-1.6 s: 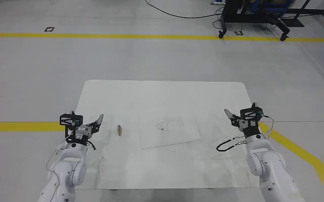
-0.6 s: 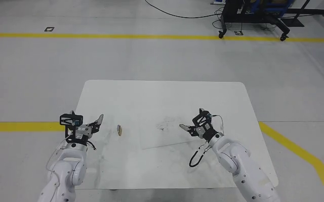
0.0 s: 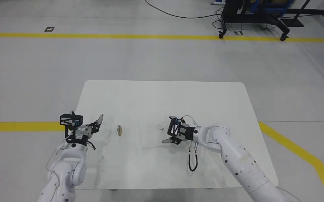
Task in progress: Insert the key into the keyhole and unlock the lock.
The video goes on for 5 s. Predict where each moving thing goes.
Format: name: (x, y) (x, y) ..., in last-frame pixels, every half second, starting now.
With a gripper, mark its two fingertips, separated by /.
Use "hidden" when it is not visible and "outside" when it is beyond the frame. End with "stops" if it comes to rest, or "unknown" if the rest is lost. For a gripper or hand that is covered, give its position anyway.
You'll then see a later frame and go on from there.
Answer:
small silver key: (162, 129) (161, 129) (161, 128) (160, 128) (161, 126) (164, 124) (167, 122) (169, 120) (169, 114) (168, 116) (159, 111)
robot's left gripper: (73, 113)/(105, 116) (73, 113)/(105, 116) (73, 113)/(105, 116) (73, 113)/(105, 116) (96, 100)/(127, 113) (132, 102)/(152, 126) (136, 107)/(151, 131) (125, 98)/(147, 119) (124, 99)/(147, 115) (131, 103)/(143, 115) (143, 109)/(141, 117)
robot's right gripper: (163, 143)/(172, 116) (160, 138)/(165, 118) (159, 127)/(159, 126) (159, 127)/(159, 127) (159, 124)/(159, 123) (163, 122)/(163, 122) (165, 121)/(165, 121) (167, 119)/(167, 119) (171, 108)/(171, 108) (169, 111)/(169, 111) (161, 106)/(161, 106)

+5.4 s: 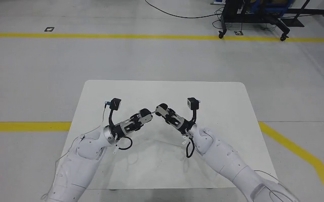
small silver key: (155, 112) (151, 114) (151, 113) (150, 111) (151, 113) (159, 124) (160, 128) (162, 127) (167, 121) (177, 116) (177, 116)
robot's left gripper: (150, 113)/(151, 117) (151, 113)/(151, 114) (150, 113)/(151, 113) (148, 111)/(148, 111) (147, 109)/(147, 109) (157, 125)/(157, 125) (159, 128)/(159, 128) (158, 125)/(158, 126) (152, 121)/(157, 131) (129, 105)/(146, 119) (101, 130)/(129, 141)
robot's right gripper: (157, 107)/(157, 107) (151, 110)/(151, 110) (152, 110)/(152, 109) (153, 112)/(153, 107) (155, 116)/(158, 107) (164, 130)/(163, 118) (161, 130)/(161, 127) (161, 129)/(161, 129) (175, 119)/(175, 119) (178, 117)/(178, 117) (178, 117)/(178, 117)

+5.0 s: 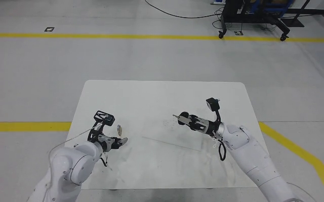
small silver key: (177, 116) (177, 116) (177, 116) (177, 116) (177, 116) (177, 116) (177, 116) (177, 116) (177, 116) (162, 113) (149, 113)
brass padlock: (119, 130) (119, 130) (119, 130) (121, 130) (120, 131) (120, 131) (118, 132) (129, 131) (135, 124) (135, 119) (134, 116)
robot's left gripper: (101, 130)/(129, 141) (107, 127)/(131, 135) (114, 128)/(126, 131) (120, 130)/(120, 130) (118, 129)/(123, 130) (118, 129)/(123, 131) (119, 131)/(119, 131) (128, 129)/(128, 130) (134, 121)/(134, 122) (139, 118)/(139, 118) (129, 116)/(128, 116)
robot's right gripper: (178, 117)/(178, 117) (178, 117)/(178, 117) (178, 117)/(178, 117) (178, 117)/(178, 117) (178, 117)/(178, 117) (178, 117)/(178, 117) (178, 117)/(178, 117) (178, 117)/(178, 117) (178, 117)/(178, 117) (168, 113)/(168, 113) (145, 113)/(145, 113)

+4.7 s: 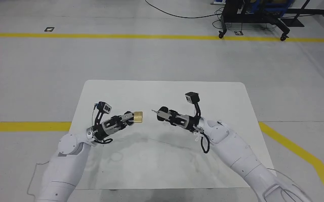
small silver key: (156, 112) (145, 114) (134, 116) (133, 109) (143, 102) (146, 102) (146, 105) (145, 110) (150, 109) (153, 108) (158, 106)
brass padlock: (136, 117) (133, 115) (130, 114) (126, 115) (133, 129) (137, 131) (139, 129) (141, 126) (141, 127) (140, 124) (141, 119)
robot's left gripper: (133, 114)/(133, 114) (128, 117)/(127, 117) (127, 113)/(127, 113) (130, 118)/(130, 118) (141, 133)/(141, 133) (142, 135)/(142, 135) (141, 132)/(141, 132) (145, 129)/(145, 129) (142, 123)/(142, 123) (141, 116)/(141, 116) (145, 113)/(145, 113)
robot's right gripper: (157, 112)/(157, 112) (139, 113)/(139, 113) (129, 122)/(129, 122) (133, 110)/(133, 110) (148, 101)/(148, 101) (147, 104)/(146, 104) (150, 105)/(150, 105) (146, 113)/(146, 113) (153, 108)/(153, 108) (154, 109)/(154, 109) (161, 106)/(161, 106)

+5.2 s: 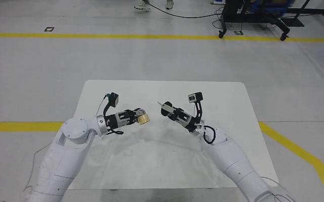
small silver key: (161, 105) (166, 107) (165, 112) (158, 119) (156, 118) (153, 117) (153, 116) (153, 115) (154, 114) (156, 113) (157, 112)
brass padlock: (142, 117) (145, 113) (148, 111) (150, 110) (149, 109) (147, 109) (147, 109) (147, 109) (148, 109) (150, 109) (151, 109)
robot's left gripper: (145, 112)/(145, 112) (148, 109)/(148, 108) (151, 106)/(151, 106) (153, 105)/(153, 105) (148, 105)/(148, 105) (148, 105)/(148, 105) (148, 105)/(148, 105) (149, 105)/(149, 105) (150, 105)/(150, 105) (150, 104)/(150, 104) (152, 105)/(152, 105)
robot's right gripper: (162, 106)/(162, 106) (166, 108)/(166, 108) (166, 112)/(166, 112) (160, 120)/(160, 120) (157, 119)/(157, 120) (155, 118)/(155, 118) (155, 117)/(155, 117) (155, 115)/(155, 115) (154, 114)/(154, 115) (157, 113)/(157, 113) (158, 111)/(158, 111)

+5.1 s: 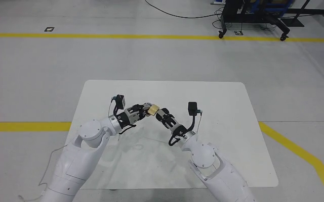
small silver key: (157, 112) (157, 112) (158, 112) (158, 112) (158, 112) (159, 113) (159, 114) (158, 114) (157, 114) (157, 115) (154, 119)
robot's right gripper: (159, 110)/(159, 111) (159, 111)/(159, 111) (159, 110)/(160, 111) (159, 109)/(160, 111) (159, 108)/(161, 113) (162, 111)/(165, 116) (163, 115)/(163, 115) (161, 113)/(161, 114) (160, 108)/(167, 122) (165, 108)/(162, 123) (159, 114)/(157, 123)

